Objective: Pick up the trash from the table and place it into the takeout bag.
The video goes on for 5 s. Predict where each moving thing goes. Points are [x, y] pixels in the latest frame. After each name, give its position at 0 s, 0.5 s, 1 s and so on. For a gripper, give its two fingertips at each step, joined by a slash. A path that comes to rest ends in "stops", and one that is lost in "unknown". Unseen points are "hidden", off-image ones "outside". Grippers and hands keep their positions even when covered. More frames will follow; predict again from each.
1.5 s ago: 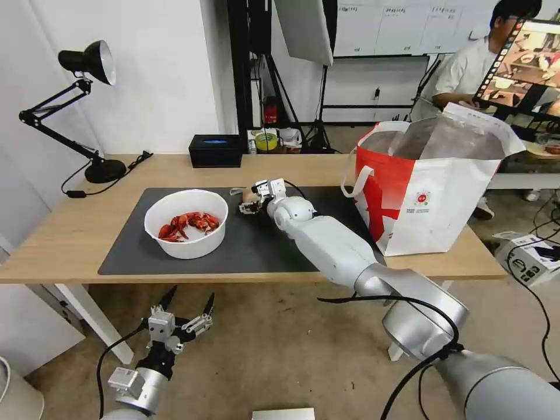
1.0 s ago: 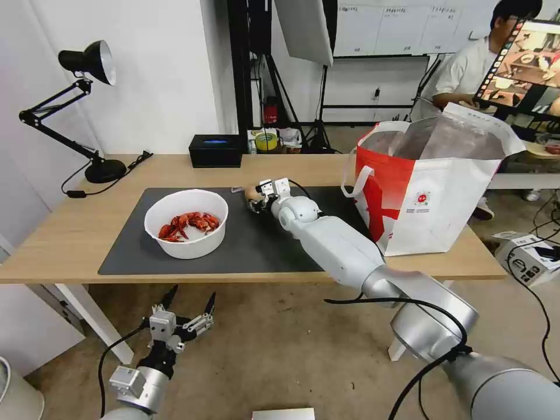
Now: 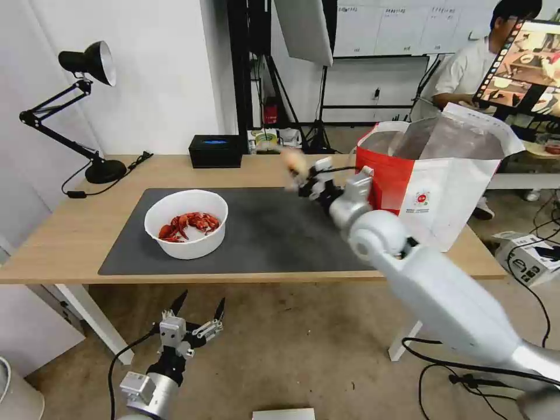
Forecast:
crumpled stained plastic glove: [294, 165] [362, 135] [431, 105] hidden hidden hidden hidden hidden hidden hidden hidden
robot's left gripper: [186, 293]/[224, 300] [190, 295]/[228, 302] [196, 292]/[234, 300] [198, 291]/[236, 299] [196, 290]/[234, 298] [193, 289]/[231, 297] [193, 289]/[232, 297] [192, 289]/[231, 297] [189, 289]/[228, 296] [144, 227]/[185, 230] [139, 210]/[174, 205]
robot's right gripper: [291, 168]/[288, 168] [389, 100]/[386, 100] [432, 110]/[424, 110] [447, 117]/[416, 118] [429, 118]/[389, 121] [383, 168]/[346, 174] [389, 244]/[351, 249] [377, 286]/[341, 291] stops

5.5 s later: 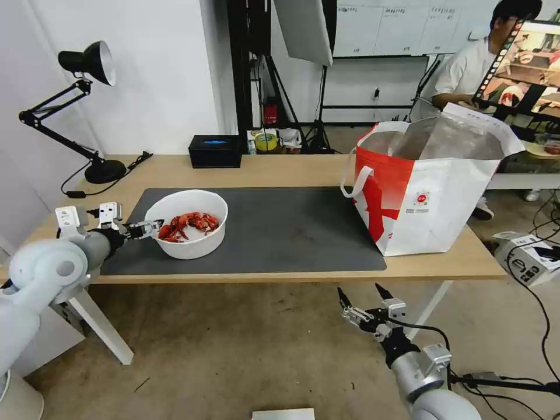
white bowl of crayfish shells: [186, 223] [186, 223] [185, 221] [209, 207] [233, 193] [257, 179] [319, 141] [375, 109] [406, 102] [411, 105] [397, 113]
robot's left gripper: [130, 225]/[164, 219] [131, 232]/[165, 226] [144, 232]/[162, 229] [149, 228]/[150, 228] [178, 207]/[178, 207] [221, 165]/[221, 165] [276, 105]/[277, 105] [330, 92]/[330, 92] [358, 90]/[358, 90] [360, 97]/[360, 97] [350, 105]/[350, 105]

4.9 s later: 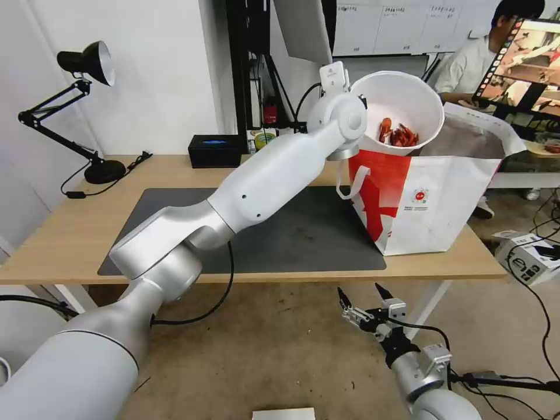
white bowl of crayfish shells: [396, 114] [404, 112] [405, 112] [414, 117] [419, 121] hidden hidden hidden hidden hidden hidden
robot's left gripper: [350, 103]/[350, 103] [357, 101]/[357, 101] [360, 96]/[360, 96] [365, 101]/[365, 100] [376, 113]/[377, 113] [383, 148]/[386, 148] [368, 152]/[392, 155] [347, 110]/[390, 103] [264, 138]/[300, 135] [190, 196]/[225, 192] [144, 239]/[183, 233]

